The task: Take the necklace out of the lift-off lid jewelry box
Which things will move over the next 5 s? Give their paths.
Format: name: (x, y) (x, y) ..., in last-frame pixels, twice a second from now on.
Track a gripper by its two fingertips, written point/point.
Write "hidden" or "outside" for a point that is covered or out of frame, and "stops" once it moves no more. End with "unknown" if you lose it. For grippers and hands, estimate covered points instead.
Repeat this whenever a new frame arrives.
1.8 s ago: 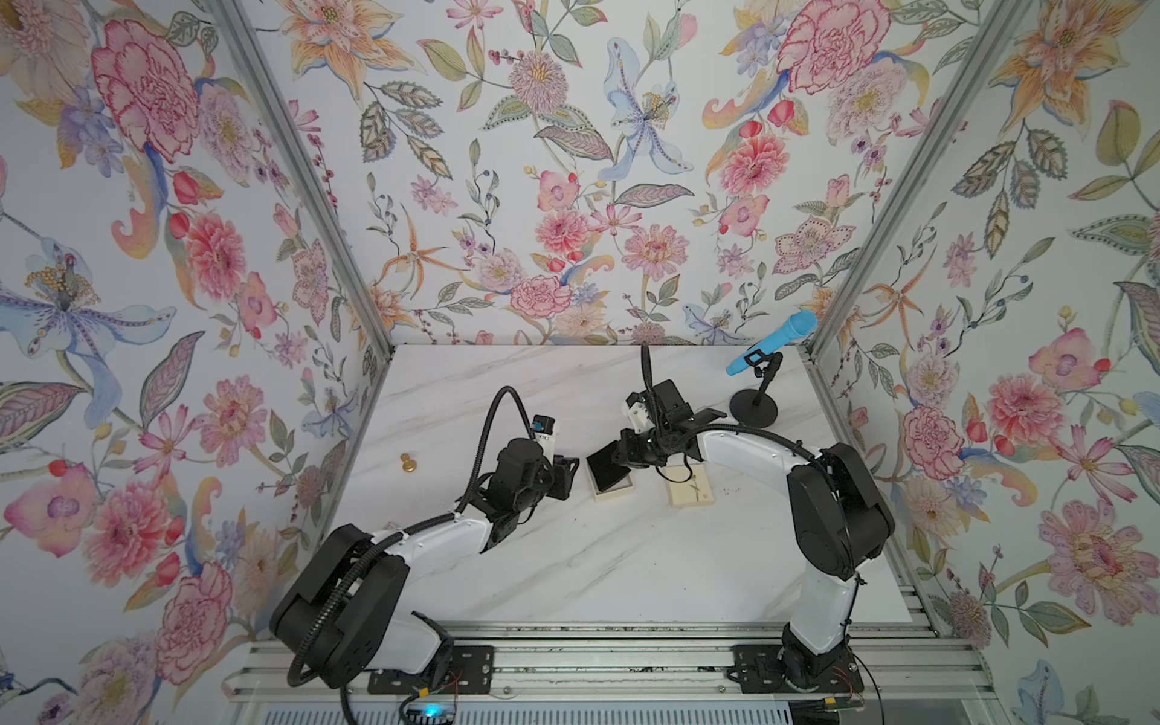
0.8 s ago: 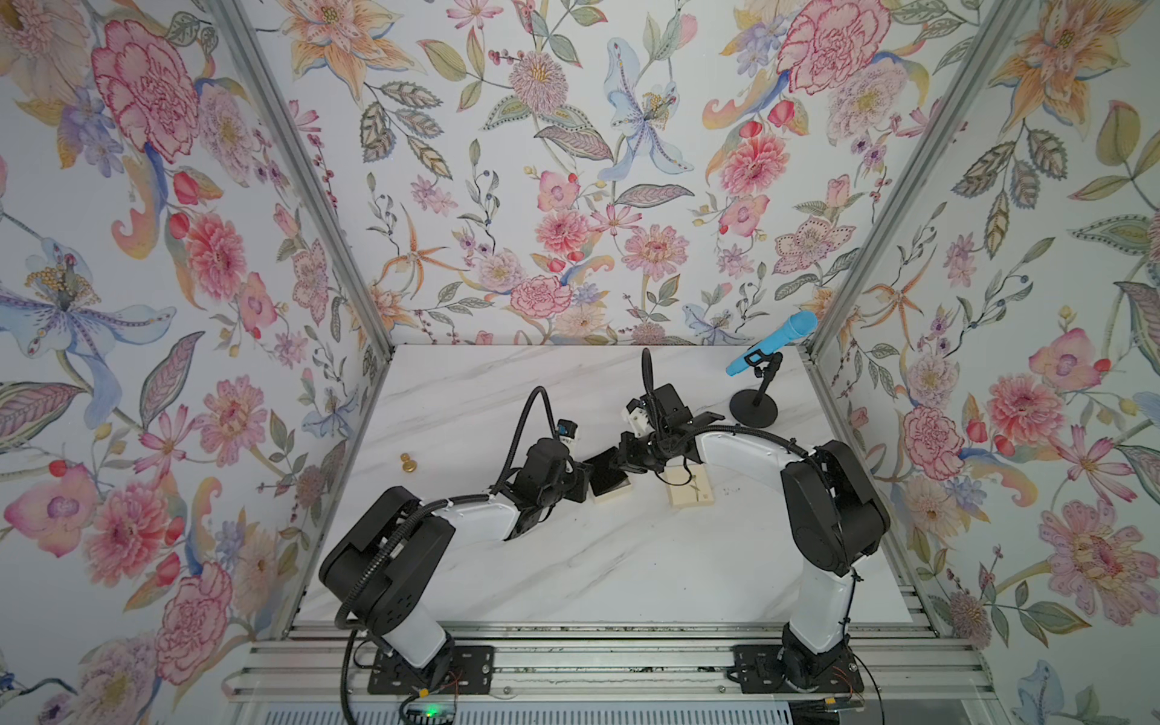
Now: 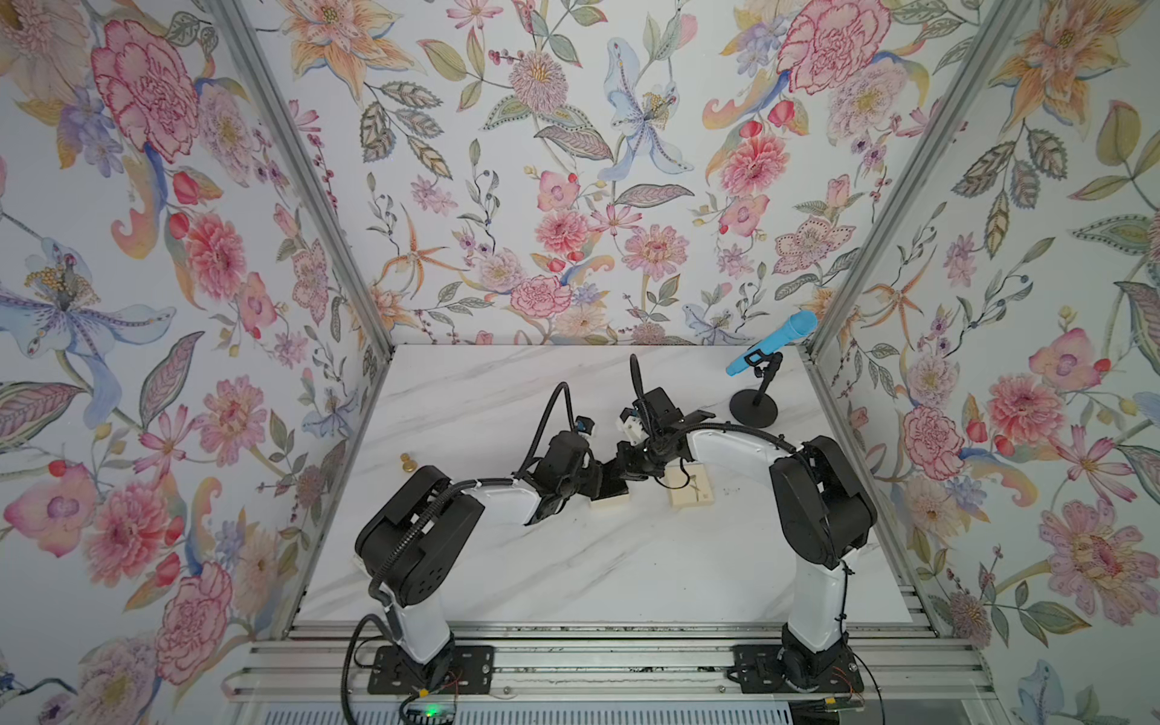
robot's left gripper: (591, 465)/(603, 468) (594, 465)/(604, 468) (595, 468)/(604, 470) (597, 469)/(606, 472) (599, 478)/(608, 481) (609, 484)/(617, 487) (615, 480)/(622, 482) (614, 478)/(624, 481) (600, 468)/(612, 471) (583, 468)/(596, 472) (581, 469)/(595, 473)

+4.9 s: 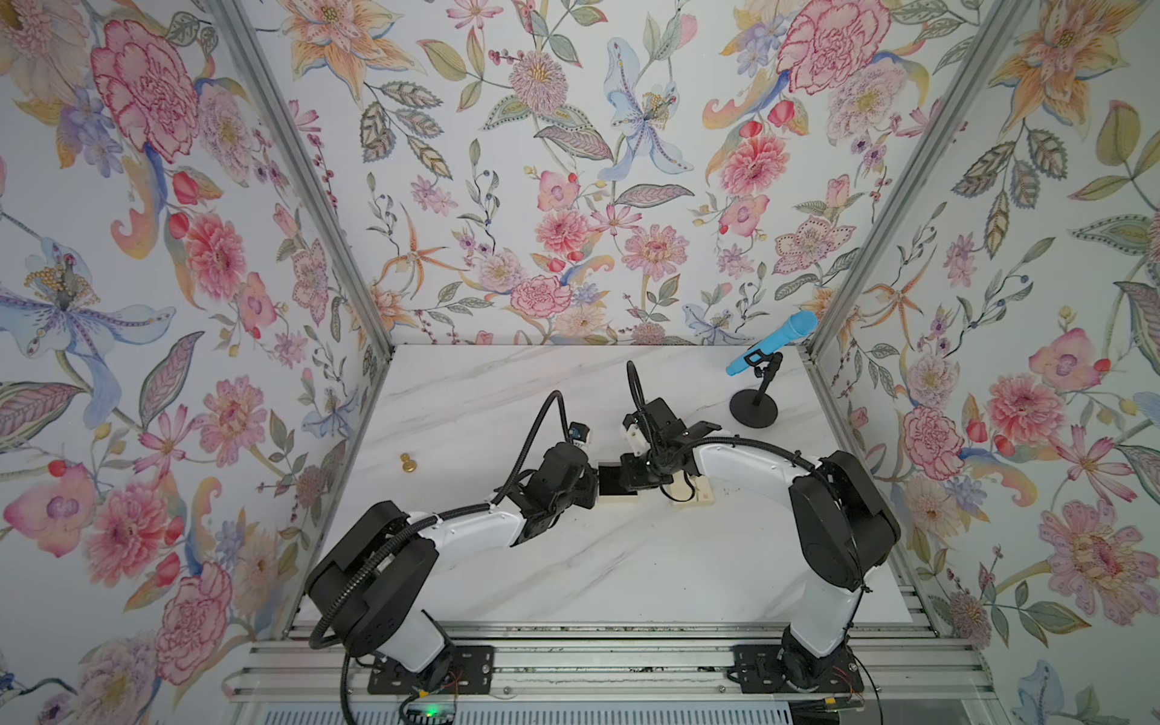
cream lid with flower print: (689, 484) (689, 484) (689, 484) (690, 485) (691, 486) (691, 486) (683, 473) (658, 464) (635, 469) stops
robot's left gripper: (582, 469)/(596, 473) (568, 473)/(584, 477) (561, 472)/(581, 477) (561, 484)/(579, 489) (576, 478)/(594, 482) (587, 478)/(604, 483) (592, 481)/(609, 487) (568, 470)/(587, 474) (557, 482)/(576, 486) stops
robot's right gripper: (620, 483)/(624, 483) (635, 472)/(665, 470) (661, 477)/(704, 477) (668, 484)/(711, 484) (669, 487)/(712, 486) (670, 487)/(707, 486) (669, 476)/(706, 476) (635, 461)/(671, 456) (614, 468)/(649, 461) stops

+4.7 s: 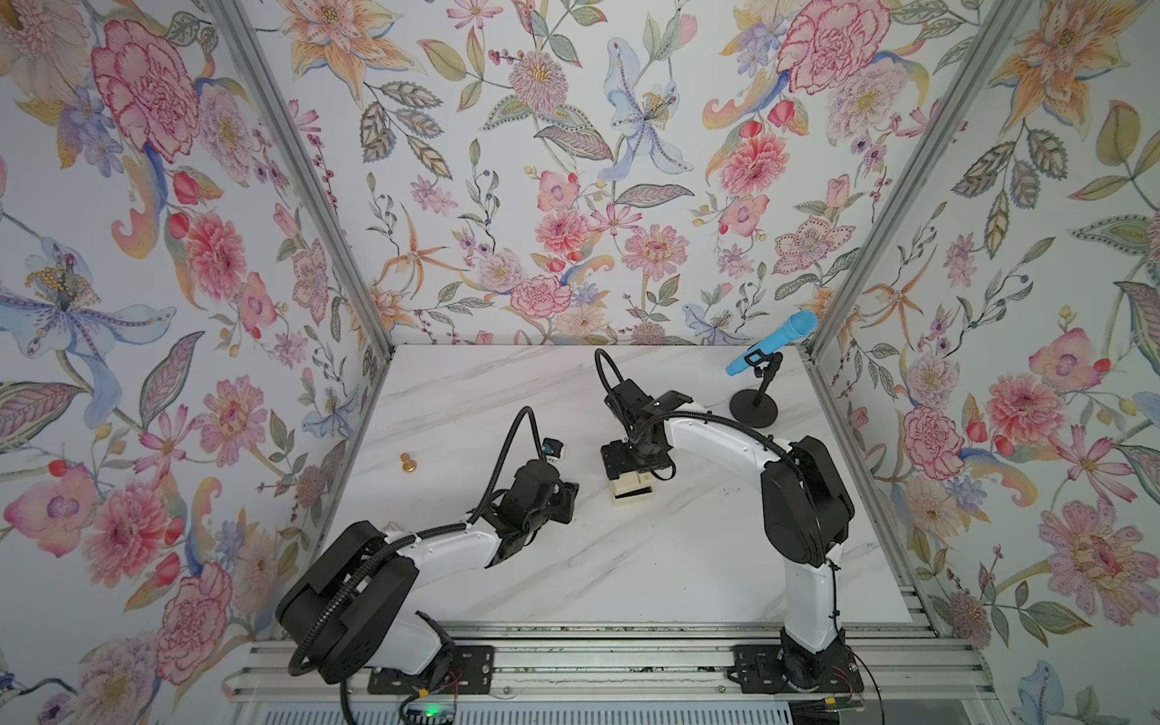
robot's left gripper: (559, 483)/(577, 487) (559, 483)/(577, 487) (559, 484)/(577, 489) (561, 484)/(580, 489) (579, 471)/(598, 476) (580, 475)/(598, 480) (574, 481)/(593, 486) (574, 481)/(593, 486) (576, 477)/(596, 483) (596, 447)/(614, 452) (594, 456)/(612, 461)

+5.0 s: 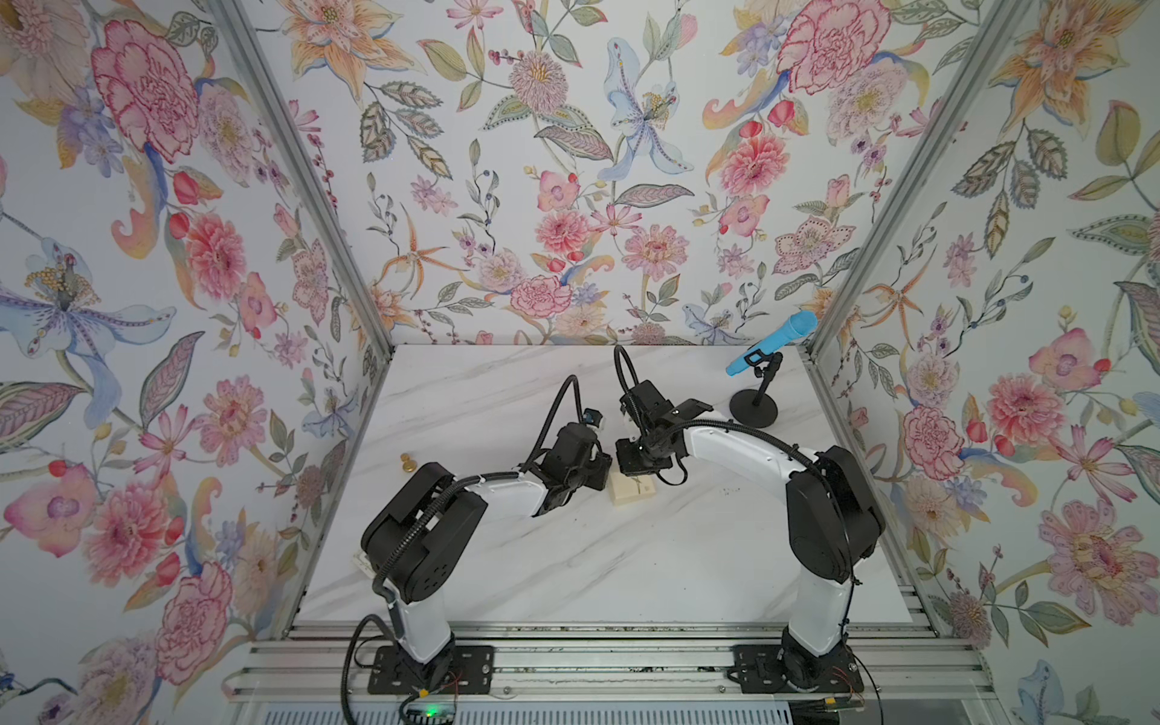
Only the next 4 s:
robot's left gripper: (594, 456)/(612, 461) (594, 458)/(611, 463) (593, 462)/(609, 467) (573, 427)/(599, 435) (485, 359)/(538, 366) (408, 447)/(457, 442) (408, 464)/(456, 459) (412, 444)/(460, 441) (412, 444)/(460, 442)
robot's right gripper: (621, 470)/(630, 469) (619, 477)/(626, 476) (617, 477)/(625, 477) (630, 447)/(650, 446) (734, 408)/(782, 418) (741, 453)/(786, 461) (740, 455)/(782, 459) (733, 450)/(776, 449) (736, 448)/(781, 448)

